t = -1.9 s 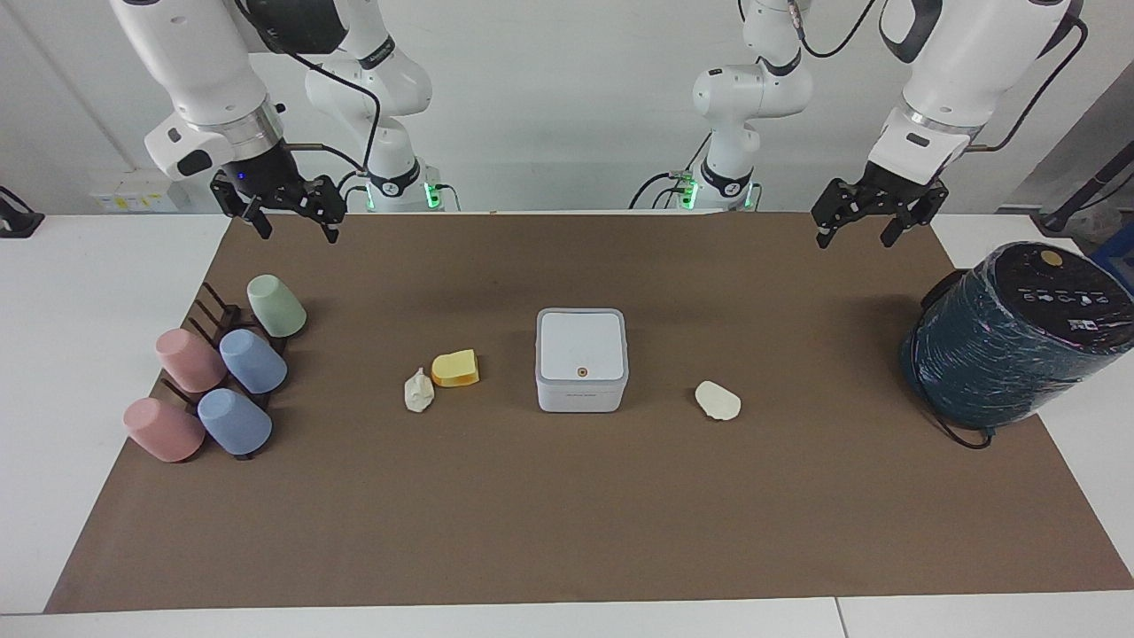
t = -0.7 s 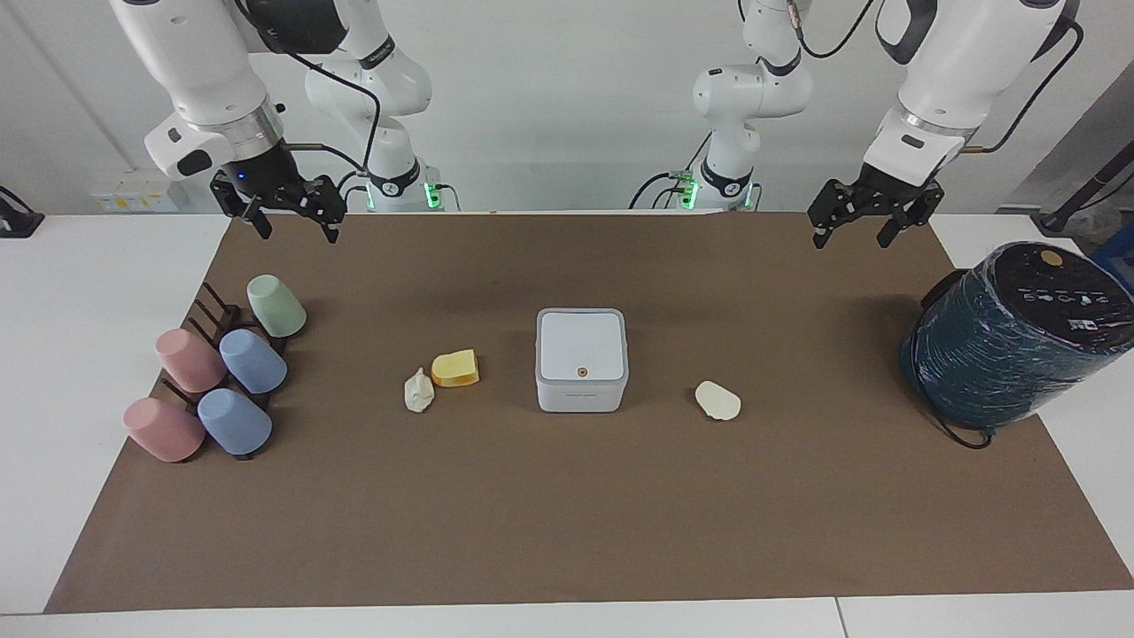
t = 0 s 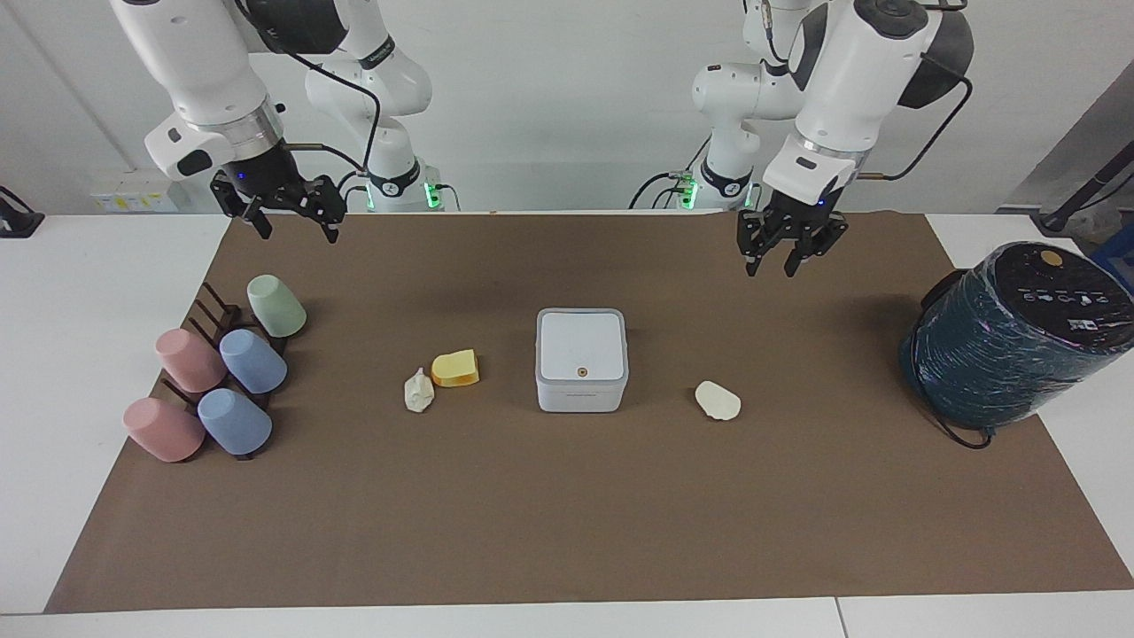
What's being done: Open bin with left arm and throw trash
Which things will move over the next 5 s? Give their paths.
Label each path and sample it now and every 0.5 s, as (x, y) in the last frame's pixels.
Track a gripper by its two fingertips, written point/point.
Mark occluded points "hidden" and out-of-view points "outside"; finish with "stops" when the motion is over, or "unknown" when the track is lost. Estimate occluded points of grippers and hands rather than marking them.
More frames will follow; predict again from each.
crumpled white scrap: (418, 392) (418, 392) (418, 392) (418, 392) (415, 392) (408, 393) (410, 393) (456, 381) (534, 359) (572, 360) (576, 369)
robot's left gripper: (753, 272)/(789, 272) (673, 308)/(687, 307) (621, 339)/(634, 339) (597, 347)/(606, 347) (580, 356)/(589, 357) (576, 360)/(585, 360) (609, 345)/(618, 345) (688, 362)/(700, 362) (696, 390)/(740, 391) (699, 397)/(746, 398) (705, 403)/(742, 403)
robot's right gripper: (270, 234)/(331, 238) (272, 241)/(333, 244) (308, 296)/(365, 298) (352, 375)/(403, 377) (381, 389)/(424, 389) (403, 391)/(407, 391) (401, 395)/(401, 395) (454, 378)/(455, 378) (532, 352)/(533, 352) (576, 345)/(584, 347) (553, 334)/(601, 342)

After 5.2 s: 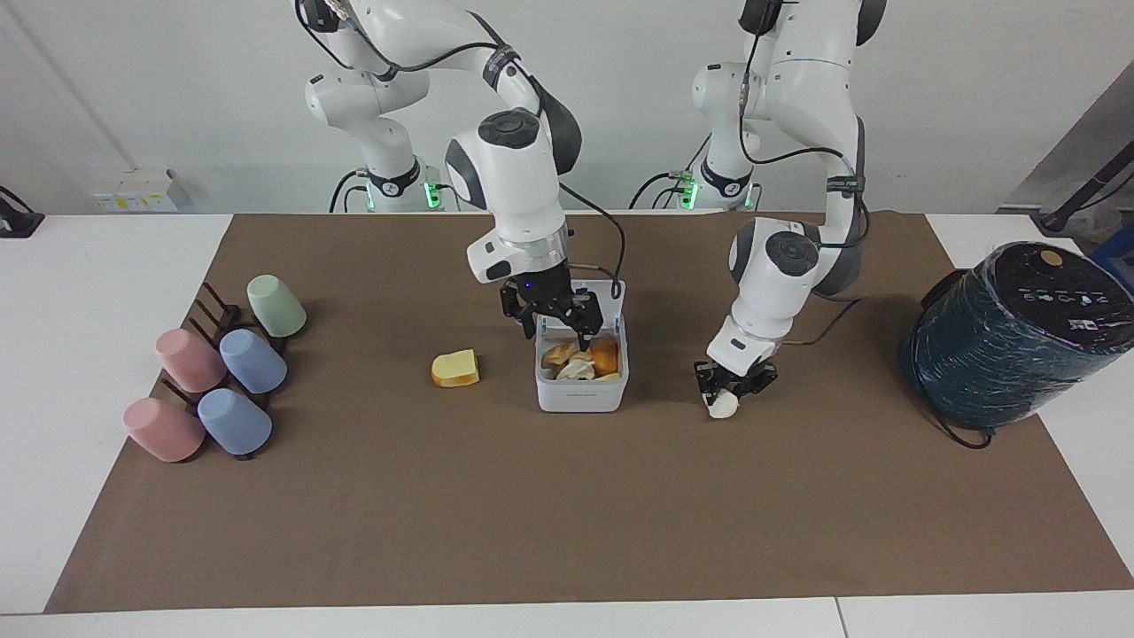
yellow sponge-like scrap: (455, 369) (455, 369) (455, 369) (455, 370) (455, 373) (464, 377) (540, 354) (581, 347) (573, 362) stops
flat cream scrap: (721, 402) (716, 401) (649, 362) (585, 337) (586, 349) stops
robot's left gripper: (710, 404)/(734, 404) (714, 403)/(723, 403) (641, 357)/(647, 357) (576, 333)/(596, 333) (600, 331)/(650, 328) (785, 313)/(837, 313) (842, 269)/(898, 272) stops
robot's right gripper: (534, 337)/(584, 348) (456, 364)/(498, 386) (434, 354)/(470, 379) (430, 361)/(463, 385) (443, 376)/(456, 385) (451, 389)/(454, 391) (533, 361)/(537, 363) (574, 343)/(588, 350) (557, 334)/(595, 353) (490, 337)/(532, 353) (360, 282)/(413, 291)

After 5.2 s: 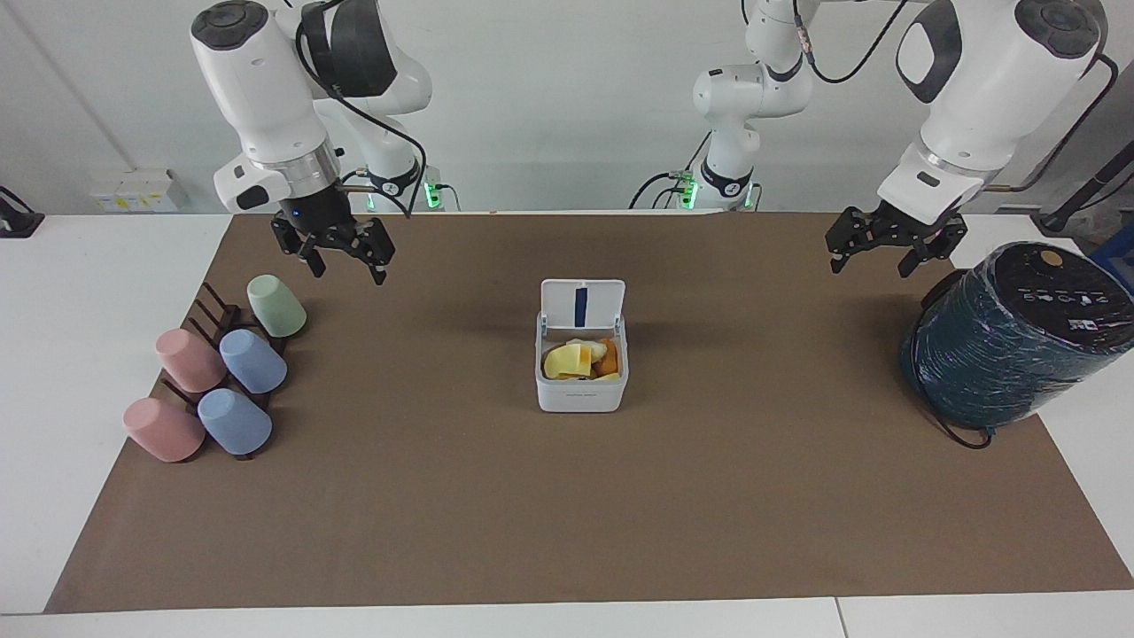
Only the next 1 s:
robot's right gripper: (324, 274)/(380, 281) (293, 259)/(355, 262) (281, 260)/(345, 261)

